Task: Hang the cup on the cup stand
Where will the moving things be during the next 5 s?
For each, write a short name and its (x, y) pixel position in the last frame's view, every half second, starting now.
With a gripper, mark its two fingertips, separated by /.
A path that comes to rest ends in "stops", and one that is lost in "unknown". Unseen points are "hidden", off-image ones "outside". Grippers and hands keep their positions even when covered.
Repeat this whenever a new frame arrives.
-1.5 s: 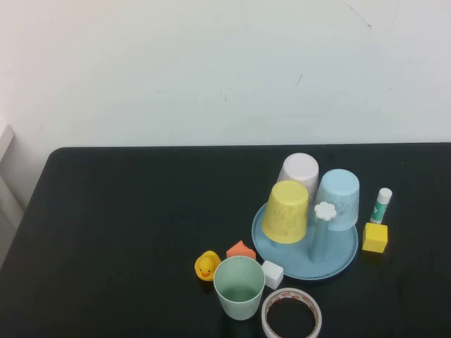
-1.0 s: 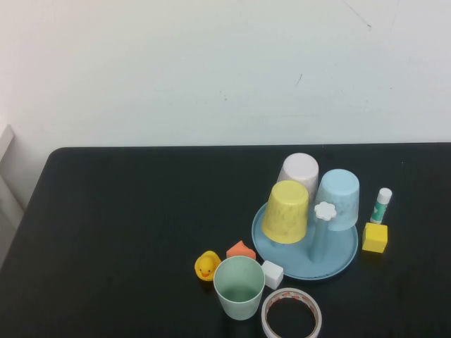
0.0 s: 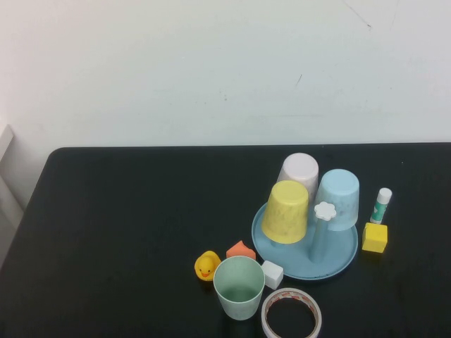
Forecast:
light green plastic cup: (240, 288) (240, 288) (240, 288) (240, 288) (240, 288) (238, 286) (231, 278) (224, 270) (214, 236) (210, 202) (205, 168)
robot's left gripper: outside (5, 316)/(5, 316) (51, 271)/(51, 271) (128, 248)/(128, 248) (191, 256)/(219, 277) (222, 268)/(253, 284) (235, 281)/(251, 289) (230, 276)/(230, 276) (196, 240)/(196, 240) (144, 193)/(145, 193) (147, 128)/(148, 128)
robot's right gripper: outside outside outside outside outside outside outside outside outside outside (430, 319)/(436, 303)

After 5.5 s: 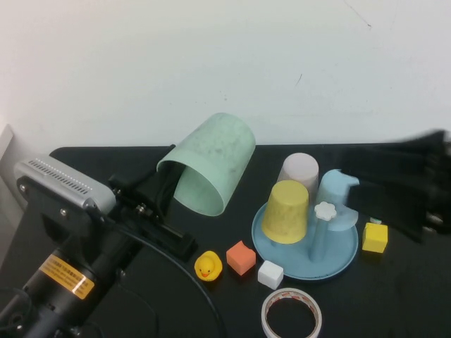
light green plastic cup: (209, 164) (202, 160) (201, 161) (193, 157) (223, 127) (317, 131) (330, 166) (325, 177) (322, 184) (322, 194) (322, 204)
robot's left gripper: (186, 155)/(187, 155) (183, 153)/(183, 153) (181, 151)/(181, 152) (171, 147)/(171, 147) (159, 137)/(192, 152) (154, 192)/(168, 201) (143, 241)/(143, 241) (141, 249)/(141, 249) (141, 249)/(141, 249) (141, 250)/(141, 250) (136, 252)/(136, 252)
robot's right gripper: (338, 163)/(345, 197) (232, 133)/(254, 177) (199, 103)/(222, 149) (186, 112)/(207, 149) (217, 84)/(238, 115) (297, 75)/(323, 51) (312, 184)/(329, 152) (300, 170)/(324, 150) (300, 179)/(324, 160) (301, 191)/(324, 172) (304, 198)/(329, 176)

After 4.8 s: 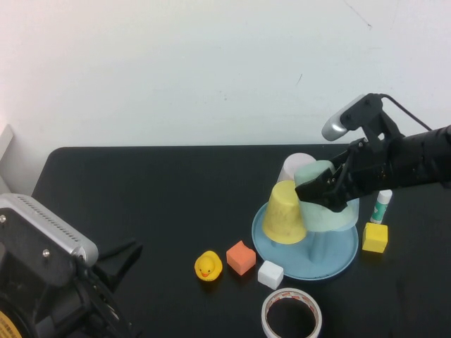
light green plastic cup: (322, 196) (322, 216) (323, 232) stops
robot's left gripper: (141, 250)/(141, 250) (95, 276)/(95, 276) (0, 317)/(0, 317) (35, 326)/(35, 326) (34, 325)/(34, 325) (34, 325)/(34, 325) (34, 326)/(34, 326) (34, 326)/(34, 326) (34, 327)/(34, 327) (34, 327)/(34, 327) (24, 321)/(24, 321)
robot's right gripper: (300, 193)/(325, 172) (336, 186)/(349, 176) (380, 116)/(380, 116) outside outside outside outside outside outside stops

